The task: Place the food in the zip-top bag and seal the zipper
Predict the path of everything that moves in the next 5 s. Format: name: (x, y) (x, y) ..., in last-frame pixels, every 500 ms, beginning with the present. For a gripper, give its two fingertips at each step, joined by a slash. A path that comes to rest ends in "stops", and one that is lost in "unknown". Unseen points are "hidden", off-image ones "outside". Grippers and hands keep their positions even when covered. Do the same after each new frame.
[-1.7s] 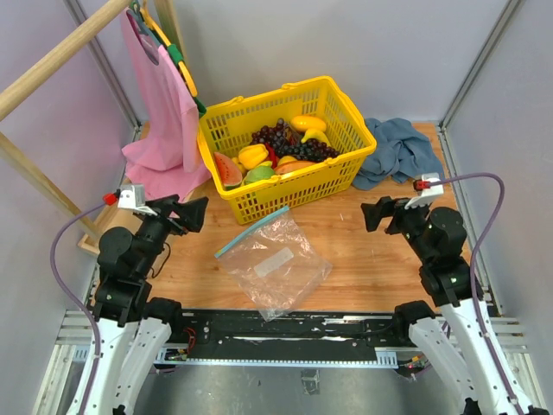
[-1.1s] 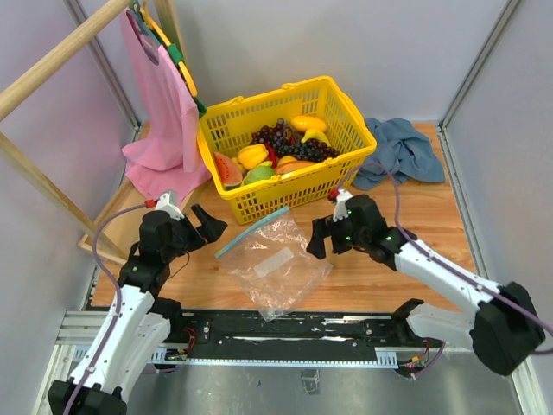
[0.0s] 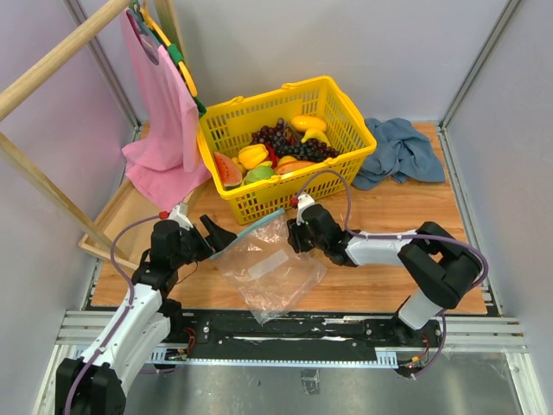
clear zip-top bag with blue zipper: (269, 265) (274, 261) (283, 254) (291, 244) (293, 244) (294, 247) (299, 244) (305, 241) (302, 236) (293, 232) (305, 243)
robot's left gripper: (217, 245)/(235, 235) (223, 237)/(241, 231) (231, 229)/(247, 227) (236, 219)/(251, 221) (242, 220)/(255, 224) (253, 224)/(261, 229) (255, 227)/(259, 231) (264, 236)/(266, 239) (269, 235)/(269, 235) (277, 225)/(277, 225) (299, 229)/(299, 229)
robot's right gripper: (288, 240)/(296, 236) (296, 231)/(296, 231) (301, 225)/(301, 224) (295, 207)/(295, 207) (293, 215)/(293, 214) (293, 215)/(293, 215) (295, 211)/(296, 210) (294, 208)/(295, 208) (296, 210)/(302, 200) (298, 231)/(315, 208) (289, 254)/(311, 231)

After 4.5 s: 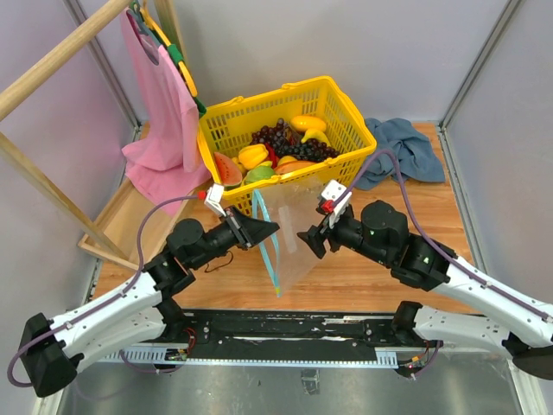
clear zip-top bag with blue zipper: (292, 232) (306, 244) (302, 236) (299, 229) (294, 224) (293, 224) (304, 228) (317, 231) (325, 230) (329, 225) (329, 223)
robot's left gripper: (278, 224)/(278, 224) (299, 229)/(299, 229) (300, 222)/(300, 222) (288, 219)/(293, 215) (266, 229)/(282, 219) (277, 225)/(287, 221) (292, 222)/(292, 222) (289, 224)/(289, 224) (294, 224)/(294, 224) (292, 219)/(304, 221) (270, 185)/(294, 188)
robot's right gripper: (297, 233)/(315, 210) (290, 254)/(312, 231) (305, 247)/(322, 234) (311, 237)/(311, 236) (305, 234)/(305, 233) (302, 233)/(302, 232) (309, 219)/(314, 216) (331, 207)/(331, 206) (357, 205)/(357, 205) (352, 205)/(353, 205) (350, 205)/(350, 205)

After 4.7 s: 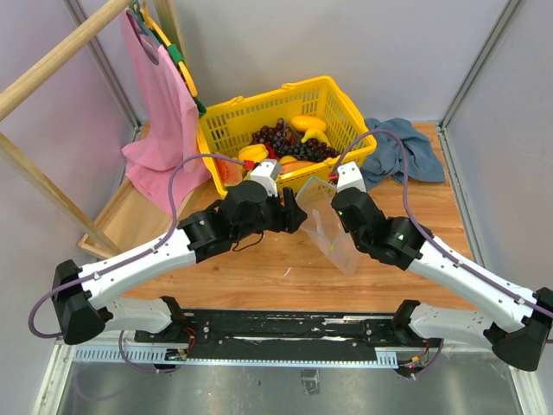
green cabbage: (260, 178) (260, 178) (260, 178) (260, 175) (260, 168) (262, 163) (290, 187) (305, 203) (310, 214) (343, 239) (343, 237)
robot's left gripper: (287, 210)/(306, 213) (246, 157)/(274, 156) (249, 169)/(276, 169) (255, 173)/(271, 173) (258, 170)/(260, 169) (257, 154)/(260, 154) (287, 186)/(289, 186) (300, 195)/(303, 194) (295, 203)/(311, 199) (285, 198)/(307, 197) (279, 221)/(300, 222)
robot's right gripper: (350, 206)/(351, 205) (348, 205)/(349, 205) (347, 205)/(347, 205) (345, 205)/(346, 204) (344, 203)/(345, 203) (341, 200)/(342, 200) (336, 201)/(336, 201) (330, 202)/(330, 202) stops

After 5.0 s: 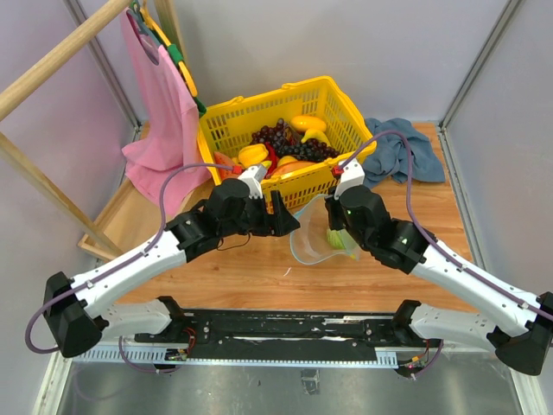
clear zip-top bag with blue zipper: (327, 231) (330, 226) (333, 221) (336, 216) (335, 218) (341, 225) (345, 224) (345, 223) (344, 222) (343, 223) (339, 224)
green cabbage: (343, 237) (344, 237) (346, 236) (346, 236) (344, 236) (345, 237) (354, 238) (354, 238) (354, 238) (353, 238) (348, 239)
yellow bell pepper: (253, 156) (253, 156) (253, 156) (253, 156) (253, 156) (253, 156) (253, 157) (253, 159) (252, 164) (250, 170) (258, 173)
pink shirt: (164, 125) (164, 125) (164, 125) (164, 125) (164, 125) (163, 124) (157, 114) (151, 105) (154, 112) (159, 117) (160, 117)
robot's left gripper: (280, 223)/(300, 224) (298, 204)/(298, 204) (310, 191)/(310, 191) (300, 187)/(312, 190) (249, 153)/(275, 154) (239, 145)/(268, 143) (238, 148)/(266, 144) (243, 151)/(268, 147) (242, 157)/(267, 154) (243, 158)/(268, 157) (237, 148)/(263, 145)
robot's right gripper: (327, 203)/(327, 203) (336, 202)/(337, 202) (358, 201)/(358, 200) (350, 204)/(350, 204) (343, 204)/(344, 204) (367, 199)/(367, 199) (369, 201)/(370, 201) (364, 201)/(364, 201) (363, 201)/(364, 201) (363, 201)/(364, 200) (359, 201)/(359, 201)

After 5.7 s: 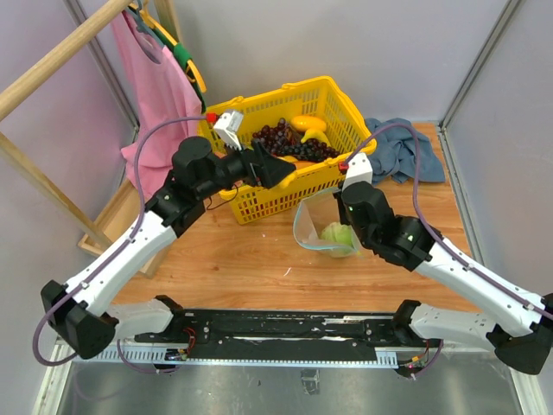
clear zip-top bag with blue zipper: (329, 224) (327, 224) (324, 226) (321, 227) (320, 227) (317, 229) (316, 230) (320, 228) (319, 230) (321, 227) (323, 225)
green cabbage: (337, 239) (336, 239) (334, 240) (332, 242) (332, 244) (334, 246) (331, 244) (314, 245) (314, 250) (314, 250) (322, 255)
yellow bell pepper: (282, 175) (296, 199) (307, 215) (305, 215) (315, 232) (320, 246) (319, 245) (317, 248) (321, 254) (324, 252) (329, 248)
robot's left gripper: (274, 160)/(294, 165) (295, 191)/(308, 204) (301, 199)/(318, 212) (296, 200)/(318, 214) (298, 201)/(322, 214) (301, 204)/(325, 216) (274, 217)/(297, 219) (298, 224)/(298, 224) (308, 222)/(308, 222) (312, 215)/(312, 215) (310, 214)/(310, 214)
robot's right gripper: (343, 196)/(344, 196) (332, 198)/(333, 198) (324, 202)/(325, 202) (322, 204)/(322, 204) (322, 205)/(323, 205) (324, 205)/(324, 205) (326, 206)/(326, 205) (345, 202)/(345, 202) (335, 219)/(355, 210) (339, 264)/(355, 252) (343, 240)/(344, 239)

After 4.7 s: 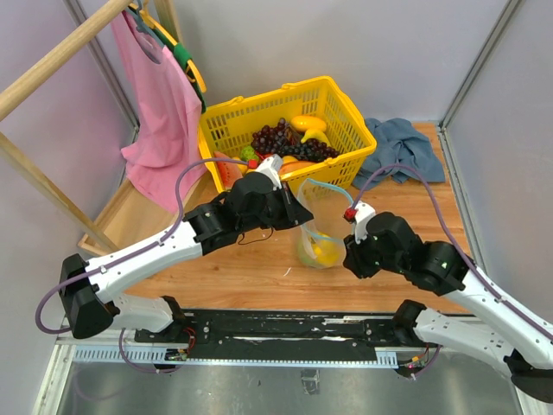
clear zip-top bag with blue zipper: (322, 225) (323, 226) (322, 227) (322, 228) (322, 229) (332, 221) (338, 223) (348, 228) (354, 223) (344, 220) (341, 222)
green cabbage: (314, 251) (324, 255) (327, 254) (330, 254) (332, 255) (347, 243) (352, 241) (360, 241) (369, 237) (363, 238) (362, 239)
yellow bell pepper: (325, 251) (325, 245) (314, 239) (305, 233) (306, 233) (323, 218) (328, 219) (331, 226) (342, 220) (334, 222) (334, 223)
robot's left gripper: (312, 215)/(313, 215) (305, 213)/(305, 213) (308, 219)/(308, 219) (309, 217)/(310, 217) (308, 221)/(308, 221) (308, 221)/(308, 221) (294, 210)/(311, 213) (246, 146)/(276, 147) (250, 149)/(277, 150) (258, 160)/(282, 164) (261, 165)/(283, 171)
robot's right gripper: (345, 262)/(350, 259) (342, 232)/(343, 231) (349, 226)/(350, 225) (342, 245)/(353, 233) (331, 213)/(344, 204) (364, 197)/(364, 197) (361, 205)/(362, 205) (369, 200)/(369, 200) (382, 193)/(383, 193) (356, 202)/(356, 202) (358, 201)/(359, 201)

